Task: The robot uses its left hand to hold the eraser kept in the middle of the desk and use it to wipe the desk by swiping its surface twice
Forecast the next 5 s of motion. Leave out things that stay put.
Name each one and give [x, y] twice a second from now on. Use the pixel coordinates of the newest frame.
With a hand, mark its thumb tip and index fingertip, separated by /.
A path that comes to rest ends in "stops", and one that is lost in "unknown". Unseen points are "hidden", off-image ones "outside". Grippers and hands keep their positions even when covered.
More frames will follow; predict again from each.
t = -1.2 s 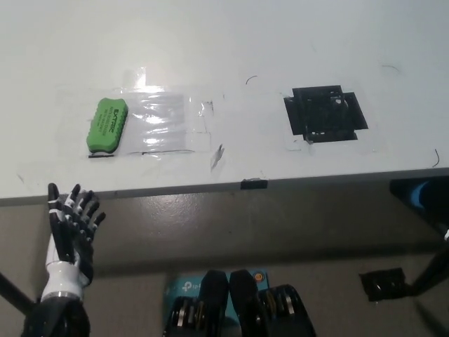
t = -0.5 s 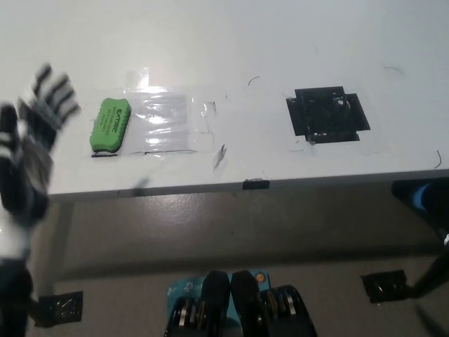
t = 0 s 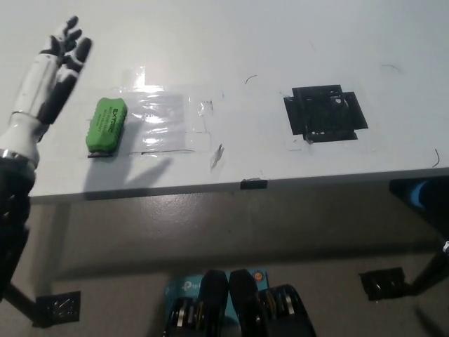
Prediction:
green eraser: [107, 126] [107, 126] [106, 125] [103, 124] [121, 125] [141, 126] [140, 124] [146, 124] [183, 124] [259, 124] [274, 122]
left robot hand: [87, 41]/[75, 18] [161, 110]/[128, 84] [161, 155]/[128, 117] [136, 153]/[103, 111] [161, 164]/[123, 133] [176, 172]/[144, 133] [174, 187]/[145, 137] [183, 186]/[152, 137] [221, 186]/[190, 137] [293, 189]/[266, 139] [307, 188]/[283, 136]

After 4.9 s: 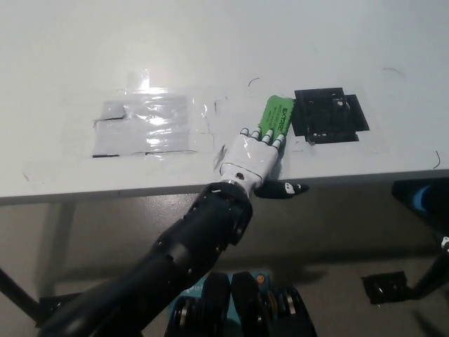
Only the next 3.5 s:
green eraser: [274, 122] [275, 121] [229, 119] [156, 116] [121, 119] [106, 126] [111, 133] [112, 133]
left robot hand: [307, 188]/[283, 137] [307, 186]/[283, 135] [265, 180]/[235, 133] [194, 169]/[162, 128] [164, 168]/[128, 129] [151, 172]/[112, 136] [160, 140]/[122, 103] [171, 95]/[134, 43]

